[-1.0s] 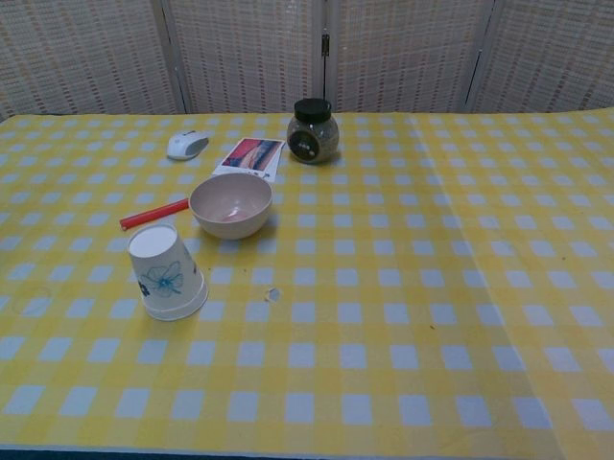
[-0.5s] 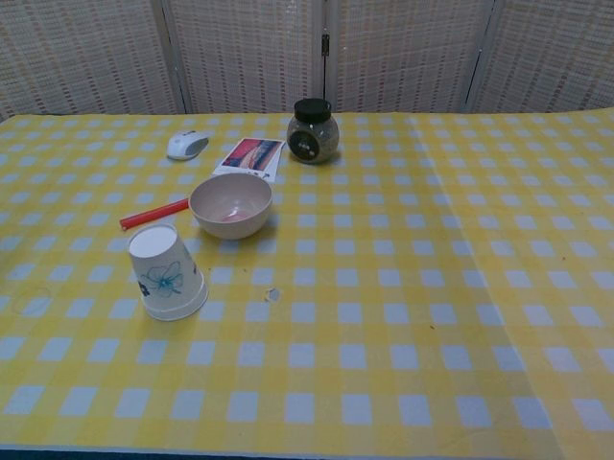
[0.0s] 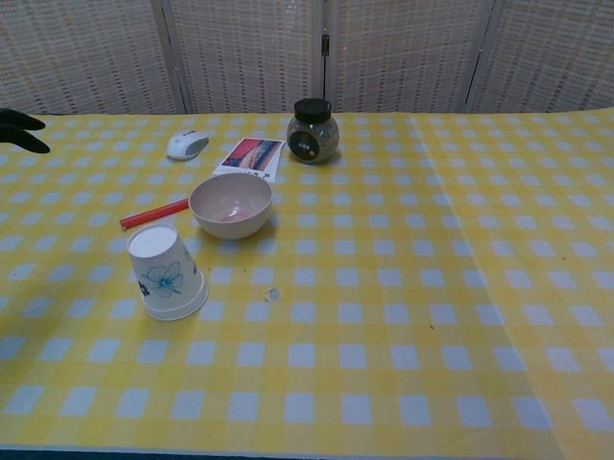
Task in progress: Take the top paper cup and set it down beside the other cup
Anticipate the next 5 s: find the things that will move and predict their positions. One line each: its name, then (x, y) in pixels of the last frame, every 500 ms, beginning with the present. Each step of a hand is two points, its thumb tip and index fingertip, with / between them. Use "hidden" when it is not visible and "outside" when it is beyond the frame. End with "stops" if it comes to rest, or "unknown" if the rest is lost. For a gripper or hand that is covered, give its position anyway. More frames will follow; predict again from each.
white paper cup with blue flower: (166, 268) (166, 268) (166, 268) (166, 268) (167, 268) (165, 263) (147, 234) (116, 196) (101, 248) (100, 270) (107, 272)
silver and black robot hand: (0, 220)/(49, 150) (100, 271)/(173, 207) (134, 266)/(200, 215) (136, 268)/(195, 225) (139, 263)/(192, 232) (138, 256)/(183, 231) (117, 226)/(165, 199) (82, 186)/(133, 156) (69, 241)/(119, 212) (72, 265)/(119, 237) (84, 268)/(128, 241)

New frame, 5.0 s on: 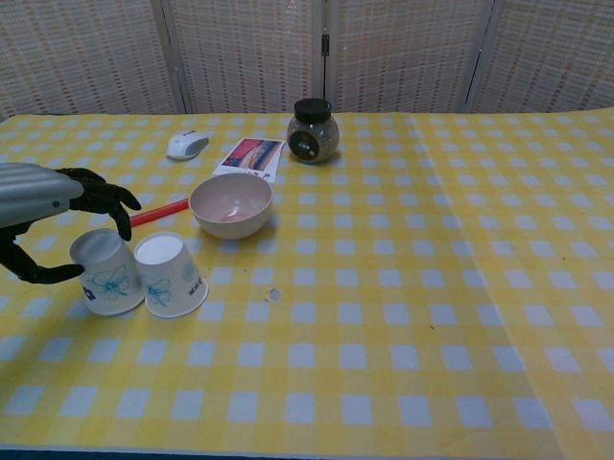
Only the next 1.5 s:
silver and black robot hand: (84, 268)/(128, 241) (90, 271)/(133, 241) (83, 261)/(149, 204) (0, 163)/(39, 91)

